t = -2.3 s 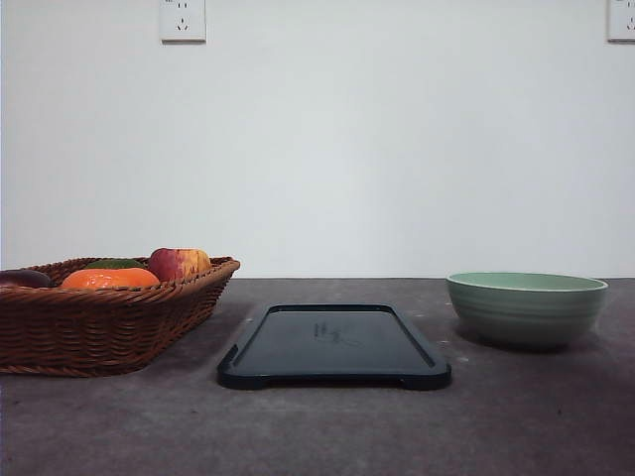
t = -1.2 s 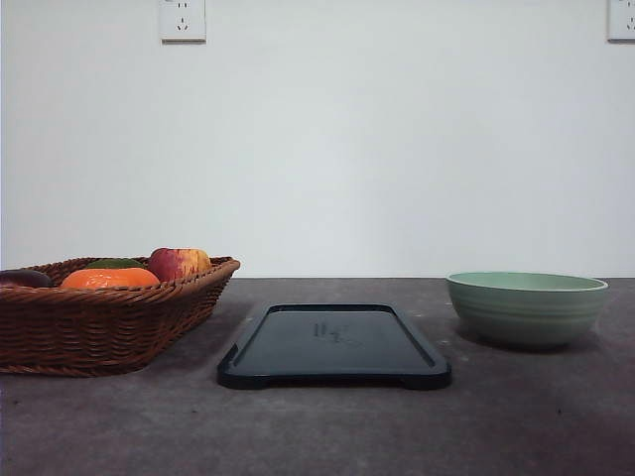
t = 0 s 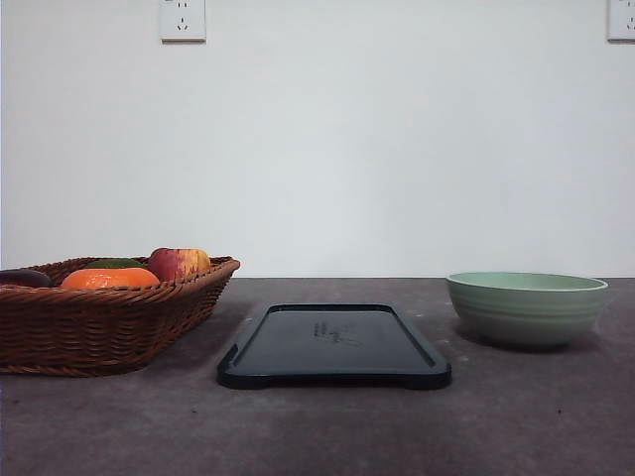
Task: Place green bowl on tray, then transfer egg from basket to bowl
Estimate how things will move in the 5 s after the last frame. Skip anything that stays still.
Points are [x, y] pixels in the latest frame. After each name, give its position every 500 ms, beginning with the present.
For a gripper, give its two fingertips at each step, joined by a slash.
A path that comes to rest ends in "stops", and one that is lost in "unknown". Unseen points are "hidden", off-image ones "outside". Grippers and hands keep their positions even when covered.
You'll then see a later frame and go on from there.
green bowl: [527, 309] [527, 309] [527, 309] [527, 309] [529, 309] [514, 280] [420, 258] [350, 275] [330, 301] stops
robot's right gripper: outside outside [613, 152]/outside [580, 254]/[618, 261] [594, 297]/[594, 297] [602, 280]/[602, 280] [468, 222]/[468, 222] [366, 256]/[366, 256] [375, 280]/[385, 282] [368, 261]/[393, 266] [392, 194]/[417, 201]

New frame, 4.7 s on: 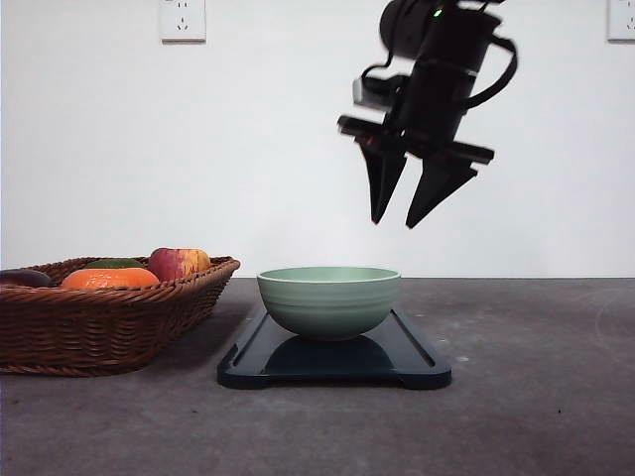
brown egg: hidden hidden hidden hidden hidden hidden hidden hidden hidden [137, 209] [247, 176]
robot's left gripper: outside outside outside [45, 128]/[89, 111] [93, 225]/[136, 221] [99, 289]/[142, 287] [95, 311]/[139, 310] [104, 312]/[127, 311] [100, 305]/[123, 304] [135, 211]/[157, 205] [267, 152]/[286, 144]
robot's right gripper: [372, 226]/[396, 230] [426, 163]/[452, 171] [552, 156]/[581, 162] [573, 155]/[603, 159] stops

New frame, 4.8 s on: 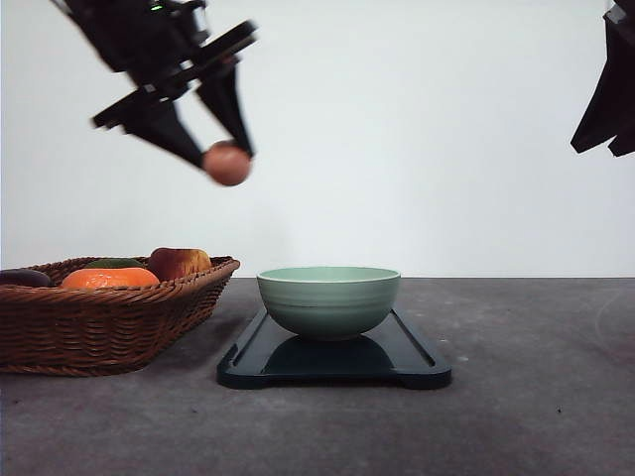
brown egg: [227, 164] [287, 200] [322, 249] hidden hidden hidden hidden hidden hidden hidden hidden
robot's left gripper: [226, 172]/[245, 162] [311, 175]/[332, 169] [325, 252]/[346, 249] [334, 304]/[356, 305] [333, 305]/[364, 306] [310, 229]/[346, 227] [255, 193]/[291, 186] [88, 188]/[126, 179] outside/[1, 163] outside outside
robot's right gripper: [570, 151]/[600, 155] [570, 151]/[600, 155] [571, 151]/[600, 155] [571, 151]/[600, 155] [571, 151]/[600, 155] [571, 151]/[600, 155] [571, 151]/[600, 155] [570, 151]/[600, 155] [550, 144]/[577, 151] [546, 134]/[548, 135] [546, 134]/[548, 135]

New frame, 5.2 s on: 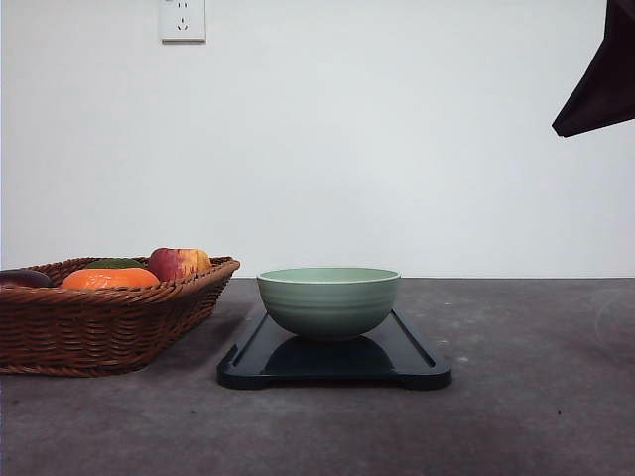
robot's right gripper: [546, 134]/[548, 134] [546, 134]/[548, 135] [546, 134]/[548, 134] [546, 133]/[548, 134] outside outside outside stops

